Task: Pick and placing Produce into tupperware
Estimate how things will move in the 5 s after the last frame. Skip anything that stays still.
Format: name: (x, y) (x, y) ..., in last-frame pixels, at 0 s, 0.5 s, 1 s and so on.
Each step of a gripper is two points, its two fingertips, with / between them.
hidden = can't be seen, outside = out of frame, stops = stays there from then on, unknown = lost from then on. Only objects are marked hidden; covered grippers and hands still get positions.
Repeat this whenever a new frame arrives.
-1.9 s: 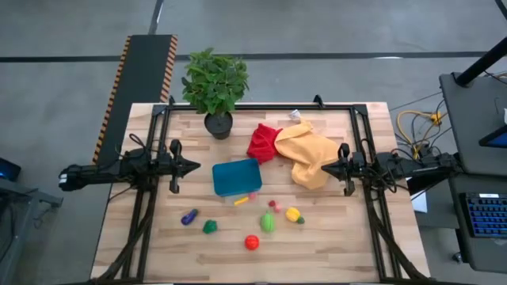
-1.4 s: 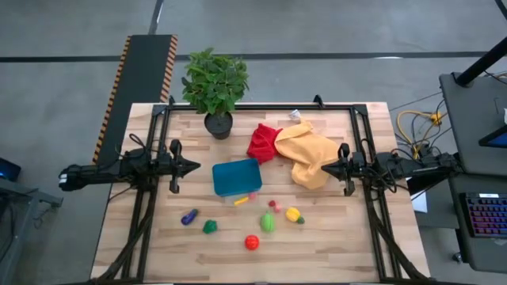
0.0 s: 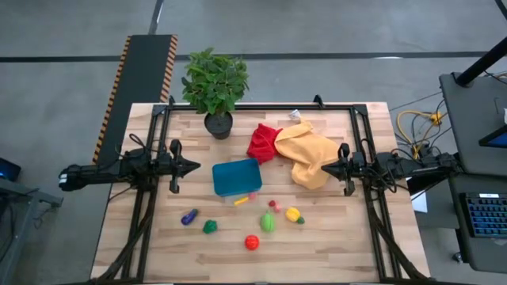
robot's left gripper: (201, 166)/(201, 166) (201, 166)/(201, 166) (201, 166)/(201, 166) (201, 167)/(201, 167) (201, 167)/(201, 167) (198, 159)/(198, 159) (200, 149)/(201, 156) (207, 139)/(209, 150) (218, 142)/(219, 153) (225, 149)/(225, 159) (209, 168)/(207, 179)
robot's right gripper: (321, 167)/(321, 167) (321, 167)/(321, 167) (321, 167)/(321, 167) (321, 167)/(321, 167) (322, 162)/(322, 162) (331, 154)/(331, 153) (334, 155)/(333, 146) (300, 165)/(299, 154) (297, 166)/(298, 155) (303, 172)/(304, 162) (298, 177)/(298, 167)

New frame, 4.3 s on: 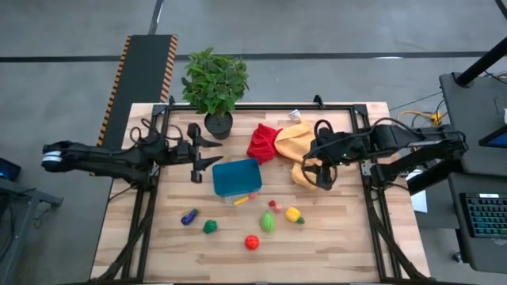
small red toy berry: (272, 203) (272, 203) (272, 203) (272, 203) (272, 203) hidden hidden hidden hidden hidden (247, 169)
robot's left gripper: (223, 146)/(223, 156) (217, 161)/(216, 171) (207, 169)/(205, 179) (213, 169)/(211, 180) stops
robot's right gripper: (302, 169)/(303, 159) (302, 176)/(302, 166) (288, 186)/(288, 173) (276, 197)/(276, 183) (270, 204)/(271, 191) (272, 208)/(272, 195) (272, 209)/(272, 198) (272, 208)/(272, 199) (272, 206)/(272, 202) (267, 197)/(267, 193) (246, 181)/(247, 177)

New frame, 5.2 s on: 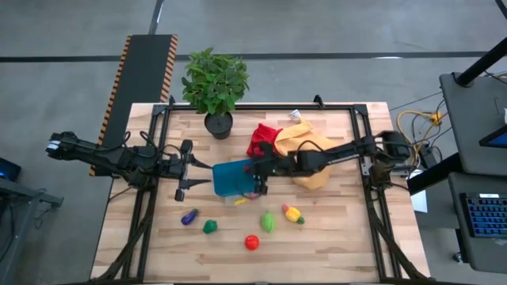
robot's right gripper: (246, 170)/(247, 166) (249, 167)/(250, 163) (251, 164)/(252, 161) (248, 165)/(249, 161) (249, 166)/(250, 162) (249, 164)/(250, 158) (258, 167)/(259, 160) (272, 177)/(272, 170) (281, 195)/(283, 180) (280, 202)/(285, 190) (282, 204)/(289, 193)

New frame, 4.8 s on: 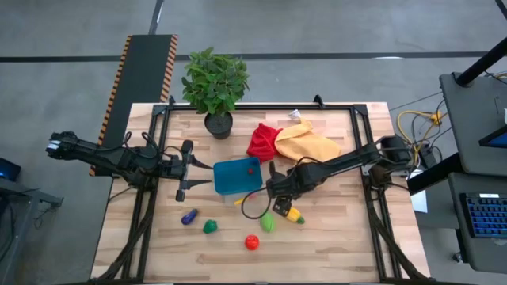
robot's right gripper: (281, 202)/(288, 191) (284, 208)/(290, 198) (283, 210)/(289, 200) (282, 212)/(287, 203) (283, 211)/(287, 203) (284, 210)/(287, 205) (284, 207)/(285, 204) (280, 207)/(281, 204) (273, 203)/(274, 200) (261, 188)/(262, 184) (252, 169)/(252, 166)

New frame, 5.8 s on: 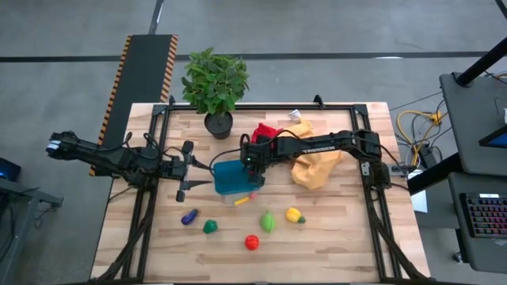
robot's right gripper: (252, 165)/(253, 162) (253, 165)/(254, 161) (256, 166)/(257, 160) (267, 163)/(268, 157) (288, 175)/(288, 170) (305, 200)/(302, 188) (302, 217)/(305, 202) (297, 226)/(301, 209) (293, 219)/(298, 203) stops

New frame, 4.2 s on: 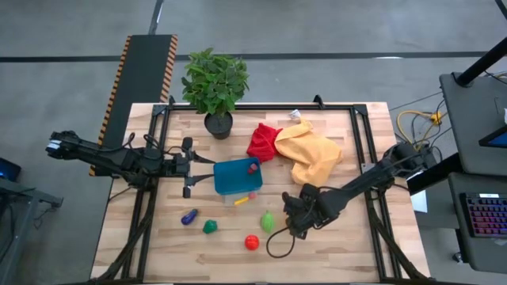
robot's right gripper: (292, 219)/(298, 202) (292, 219)/(297, 203) (293, 219)/(298, 203) (293, 217)/(299, 202) (294, 214)/(297, 204) (294, 214)/(297, 205) (285, 209)/(288, 200) (270, 198)/(272, 188) (252, 180)/(254, 170) (245, 170)/(248, 161) (245, 170)/(248, 161)

